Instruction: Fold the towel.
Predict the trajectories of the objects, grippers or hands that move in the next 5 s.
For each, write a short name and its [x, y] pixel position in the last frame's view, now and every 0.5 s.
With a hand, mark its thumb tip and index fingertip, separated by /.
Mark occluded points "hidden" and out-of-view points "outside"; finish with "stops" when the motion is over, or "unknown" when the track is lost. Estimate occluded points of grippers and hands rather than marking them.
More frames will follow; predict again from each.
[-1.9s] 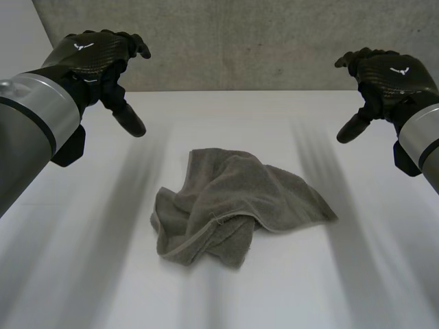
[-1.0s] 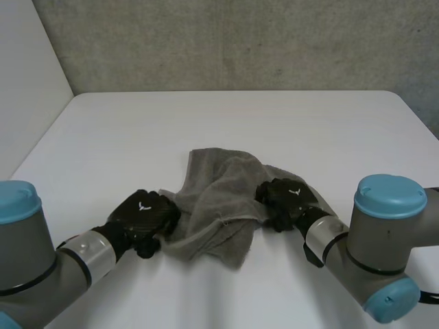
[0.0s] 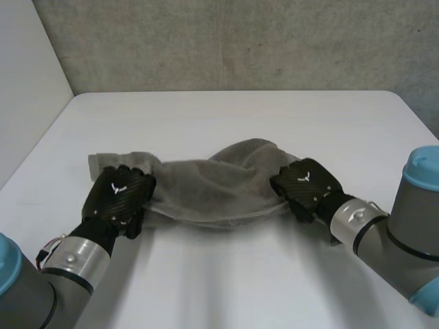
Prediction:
gray towel: [218, 188] [223, 193] [228, 198] [227, 197] [226, 197] [226, 195] stops
left robot hand: [135, 232]/[152, 192] [130, 230]/[148, 188] [128, 230]/[145, 188] [119, 215]/[133, 177] [116, 212]/[130, 174] [117, 215]/[131, 177] [118, 217]/[133, 178] [119, 218]/[135, 179] [120, 219]/[136, 180] [122, 221]/[137, 183] [130, 224]/[152, 185]
right robot hand: [300, 218]/[274, 186] [332, 230]/[315, 195] [348, 259]/[329, 212] [341, 258]/[318, 211] [324, 267]/[299, 217] [327, 260]/[305, 210] [334, 252]/[312, 207] [332, 256]/[306, 213] [333, 255]/[306, 215] [339, 246]/[316, 209] [353, 235]/[334, 201]

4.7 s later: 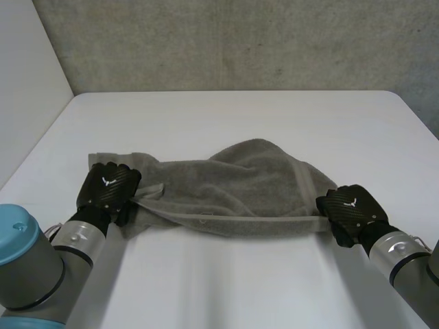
gray towel: [224, 192] [225, 194] [226, 197] [226, 197] [230, 149] [233, 161] [237, 174] [238, 179] [236, 170] [235, 127] [237, 64]
left robot hand: [122, 222]/[138, 184] [134, 224]/[162, 185] [147, 227]/[186, 187] [142, 249]/[180, 225] [120, 127]/[132, 92] [125, 174]/[143, 136] [129, 221]/[153, 180] [121, 239]/[145, 199] [91, 175]/[113, 136] [91, 111]/[108, 75] [114, 75]/[126, 45]
right robot hand: [341, 242]/[320, 207] [362, 230]/[344, 197] [383, 219]/[367, 186] [384, 221]/[367, 187] [385, 146]/[369, 112] [377, 174]/[359, 141] [368, 203]/[350, 170] [373, 209]/[355, 176] [398, 163]/[374, 131] [396, 111]/[372, 79] [370, 71]/[354, 39]

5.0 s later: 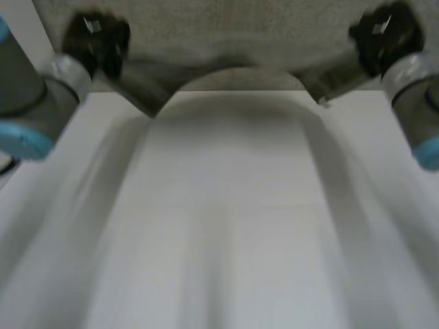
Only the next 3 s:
gray towel: [237, 64] [237, 109] [238, 153] [239, 183] [243, 195] [244, 193] [244, 182]
left robot hand: [114, 75]/[126, 45] [108, 139]/[124, 106] [102, 203]/[122, 167] [89, 244]/[114, 203] [73, 232]/[101, 184] [104, 183]/[123, 151] [127, 158]/[140, 131]
right robot hand: [370, 71]/[354, 39] [382, 131]/[362, 98] [394, 192]/[371, 157] [409, 231]/[382, 195] [421, 232]/[389, 195] [384, 184]/[359, 158] [355, 157]/[340, 130]

